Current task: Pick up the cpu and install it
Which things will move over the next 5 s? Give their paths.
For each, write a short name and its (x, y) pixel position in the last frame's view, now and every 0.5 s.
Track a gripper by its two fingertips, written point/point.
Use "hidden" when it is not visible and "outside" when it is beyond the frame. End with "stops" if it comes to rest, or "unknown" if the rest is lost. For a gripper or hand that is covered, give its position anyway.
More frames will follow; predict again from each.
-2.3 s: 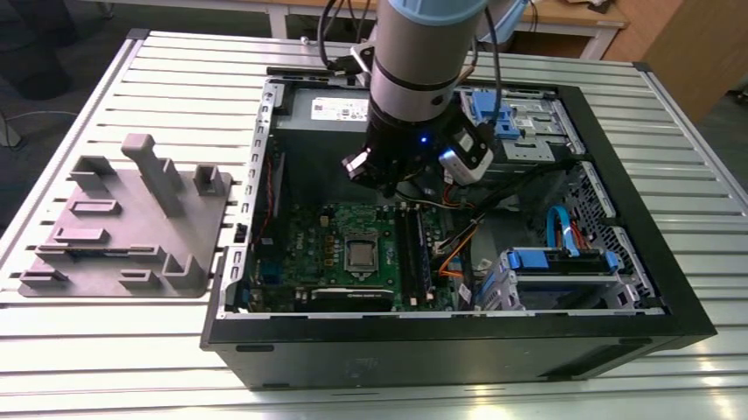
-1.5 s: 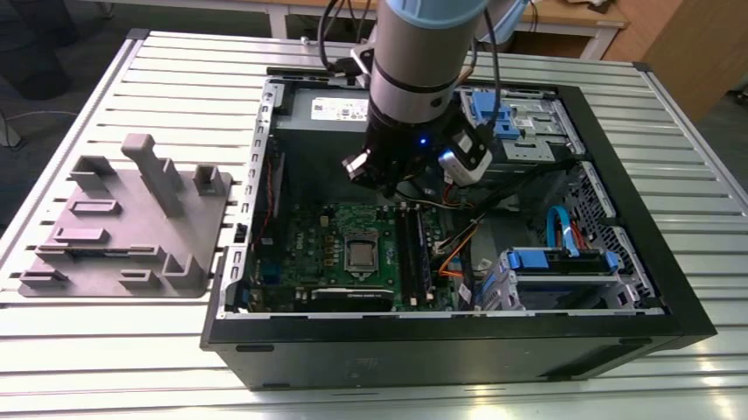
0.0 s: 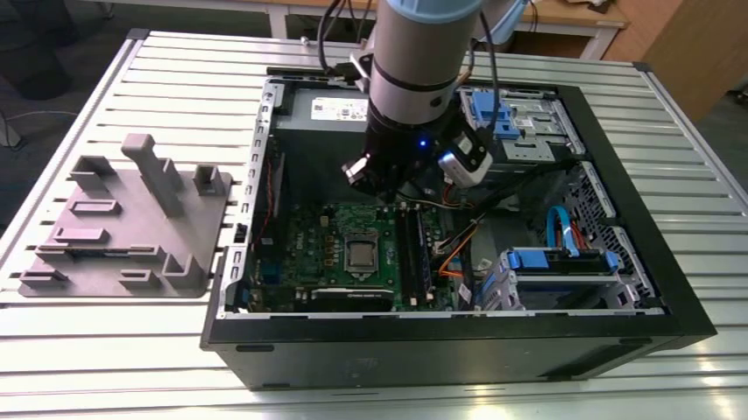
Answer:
gripper: (389, 207)/(389, 207) (389, 209)/(389, 209) (390, 211)/(389, 211) (390, 215)/(389, 215) (390, 218)/(390, 218) (390, 219)/(390, 219) (390, 221)/(390, 221) (390, 222)/(390, 222) (390, 224)/(390, 224) (390, 224)/(390, 224) (391, 232)/(391, 232)

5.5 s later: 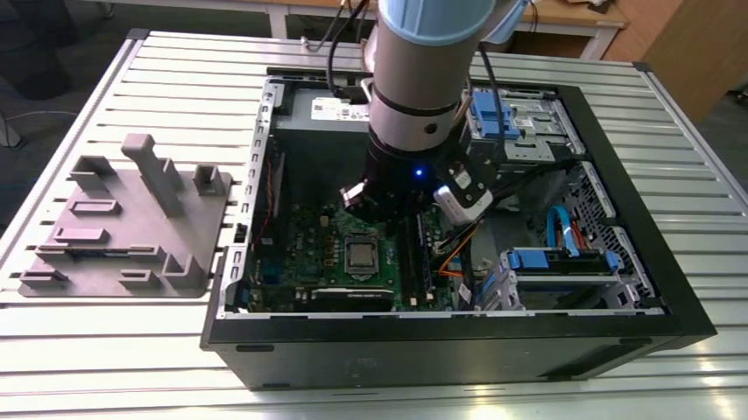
metal CPU socket lever: (379, 229) (379, 232) (380, 234) (380, 236) (380, 238) (381, 241) (381, 243) (381, 245) (381, 247) stops
gripper: (392, 240)/(391, 240) (391, 245)/(391, 245) (391, 247)/(390, 247) (388, 248)/(387, 248) (387, 252)/(387, 252) (387, 256)/(387, 256) (387, 258)/(387, 258) (387, 262)/(386, 263) (387, 262)/(386, 262) (387, 266)/(387, 266) (387, 272)/(387, 272)

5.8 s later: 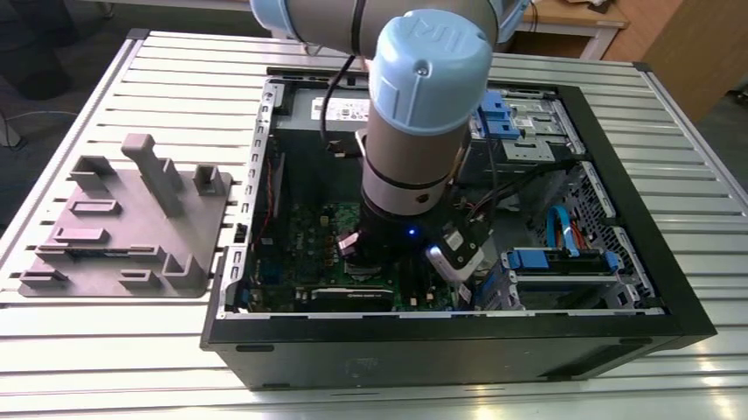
gripper: (388, 279)/(387, 279) (390, 280)/(390, 281) (391, 281)/(391, 281) (392, 282)/(391, 283) (392, 283)/(391, 283) (392, 280)/(392, 280) (393, 275)/(393, 275) (395, 268)/(394, 268) (393, 266)/(393, 266) (383, 263)/(382, 263) (374, 260)/(374, 260)

